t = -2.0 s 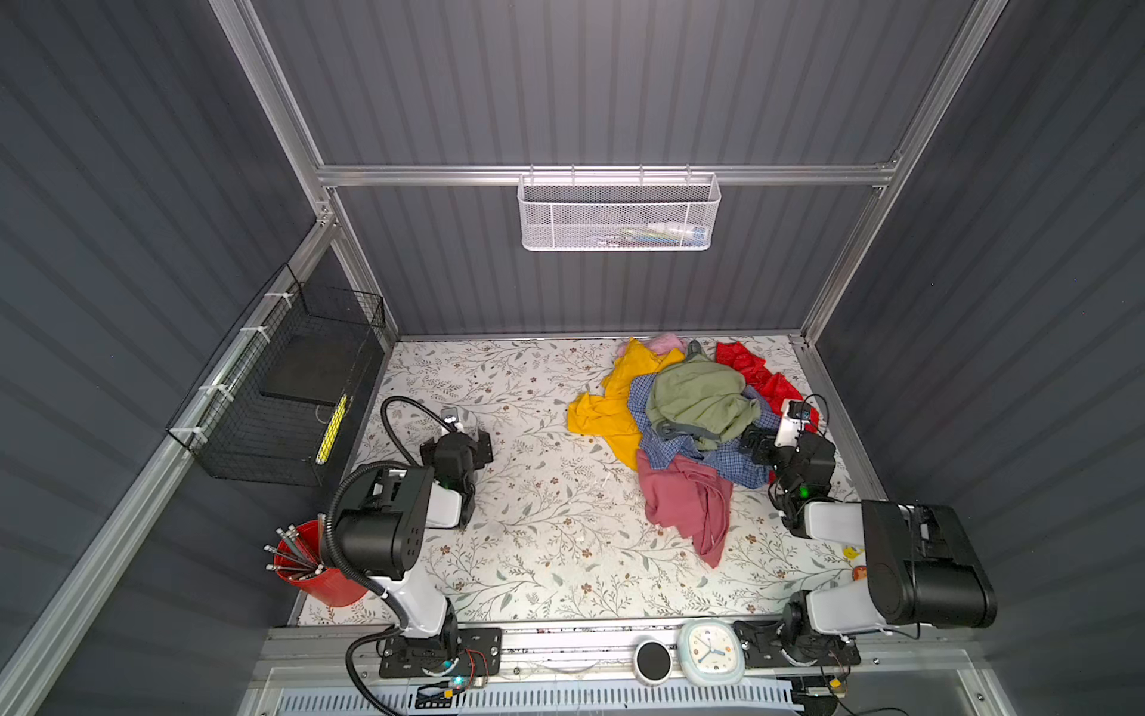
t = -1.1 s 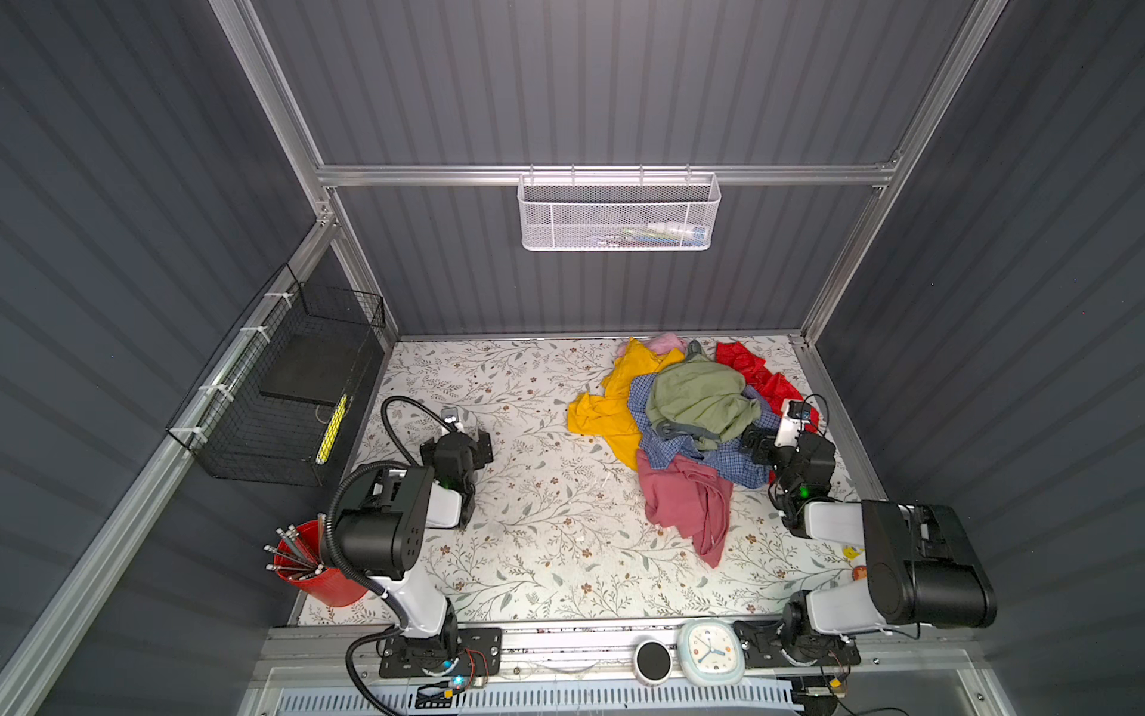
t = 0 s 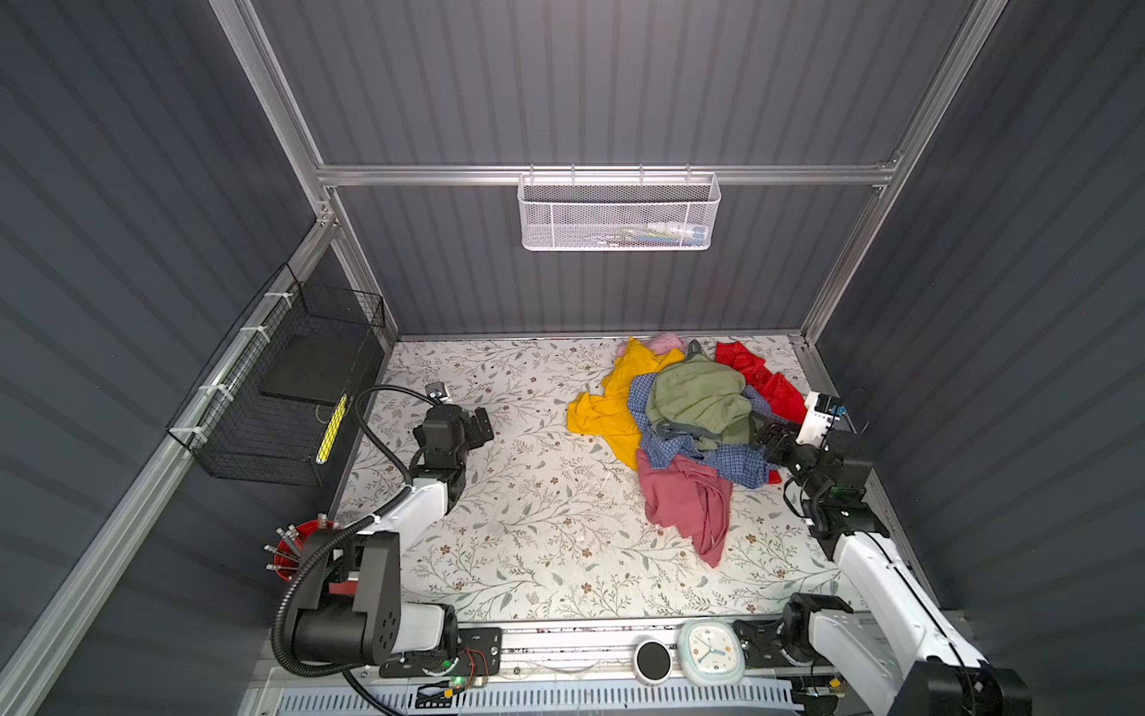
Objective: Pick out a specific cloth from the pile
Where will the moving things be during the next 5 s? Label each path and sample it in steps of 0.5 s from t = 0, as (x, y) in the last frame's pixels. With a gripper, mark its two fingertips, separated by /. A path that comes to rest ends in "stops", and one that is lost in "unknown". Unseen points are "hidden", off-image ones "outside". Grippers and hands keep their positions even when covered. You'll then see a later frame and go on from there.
dusty pink cloth: (689, 501) (689, 501) (689, 501) (689, 501) (689, 501) (688, 499) (684, 487) (685, 470) (683, 453) (678, 435) (670, 447)
robot's left gripper: (437, 423)/(481, 411) (466, 435)/(508, 424) (466, 446)/(508, 433) (465, 445)/(507, 432) (465, 445)/(507, 432) (465, 446)/(506, 432) (465, 448)/(506, 435) (467, 448)/(509, 435) (481, 445)/(523, 436) (542, 427)/(584, 439) (577, 431)/(616, 448)
robot's right gripper: (750, 414)/(787, 423) (700, 457)/(732, 462) (664, 496)/(701, 487) (669, 516)/(707, 507) (678, 510)/(711, 505) (688, 503)/(691, 503) (698, 481)/(702, 481) (705, 461)/(709, 461) (701, 440)/(705, 439) (697, 424)/(700, 424) (672, 449)/(683, 450)

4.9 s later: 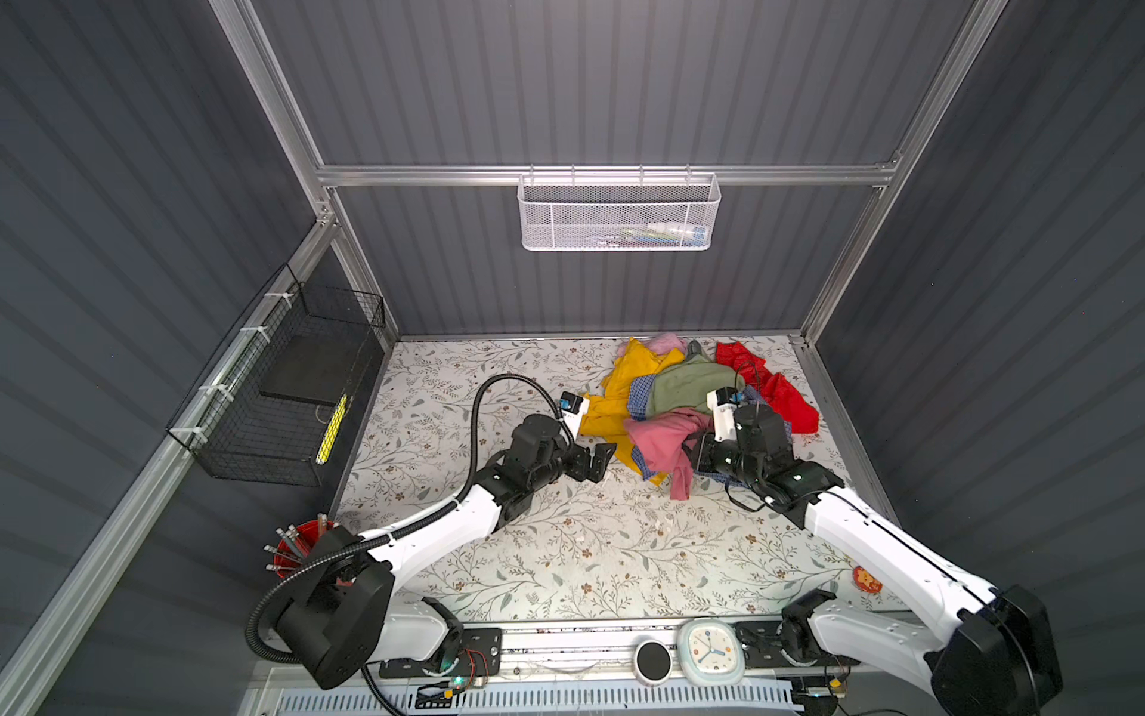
dusty pink cloth: (671, 444) (666, 459) (671, 477) (674, 484) (675, 486) (670, 484) (646, 443) (590, 416) (508, 410) (481, 413) (486, 410)
robot's left gripper: (576, 429)/(615, 446) (589, 436)/(628, 453) (633, 448)/(669, 475) (665, 460)/(699, 490) (673, 459)/(699, 476) (678, 461)/(680, 463) (655, 422)/(657, 424) (588, 387)/(591, 388) (507, 385)/(510, 385) (478, 392)/(480, 392) (489, 380)/(491, 380)
robot's right gripper: (679, 440)/(685, 441) (665, 470)/(691, 473) (684, 464)/(722, 467) (724, 464)/(767, 476) (727, 468)/(769, 482) (725, 471)/(764, 483) (722, 468)/(760, 478) (715, 467)/(750, 475) stops

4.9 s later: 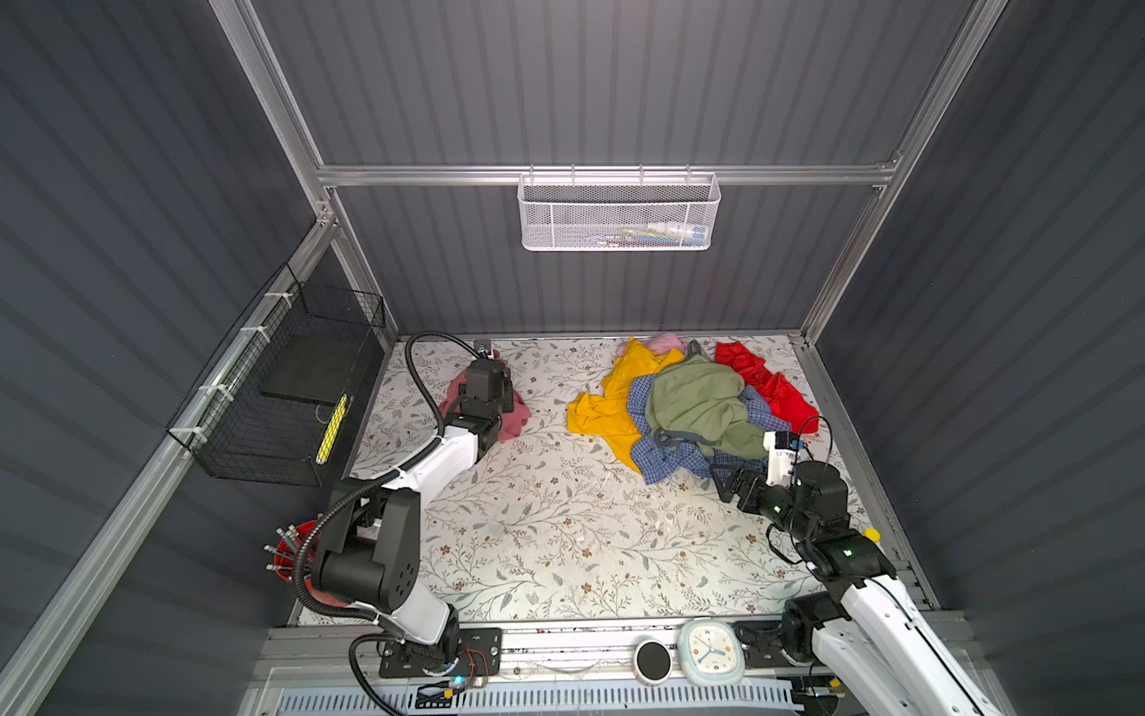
dusty pink cloth: (485, 406) (492, 427) (498, 441) (500, 445) (492, 435) (489, 432) (488, 427) (481, 423) (476, 421) stops
robot's left gripper: (487, 381)/(489, 381) (490, 409)/(492, 408) (497, 428)/(501, 428) (488, 438)/(516, 431) (500, 434)/(544, 427) (514, 458)/(554, 453) (512, 446)/(540, 438) (502, 432)/(527, 425) (495, 430)/(525, 423) (494, 429)/(535, 421) (506, 436)/(551, 436)
robot's right gripper: (711, 467)/(743, 474) (708, 468)/(740, 476) (708, 466)/(739, 474) (712, 469)/(745, 477) (712, 469)/(743, 476) (710, 468)/(741, 474) (712, 469)/(743, 475) (713, 469)/(744, 475) (714, 471)/(747, 478) (713, 468)/(747, 474) (714, 443)/(755, 442)

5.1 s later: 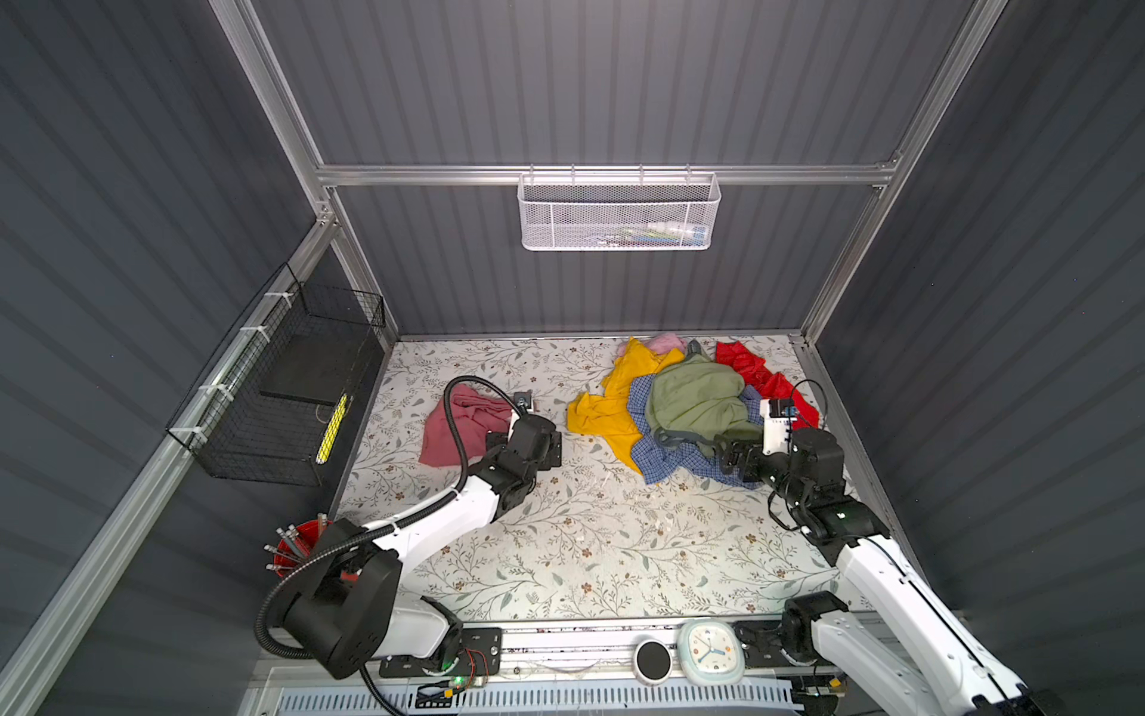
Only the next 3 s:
robot's left gripper: (503, 436)/(548, 435) (478, 440)/(526, 437) (464, 441)/(512, 437) (432, 438)/(477, 431) (436, 448)/(479, 443) (445, 433)/(487, 430) (447, 434)/(489, 431)
robot's right gripper: (716, 438)/(759, 436) (745, 426)/(793, 429) stops

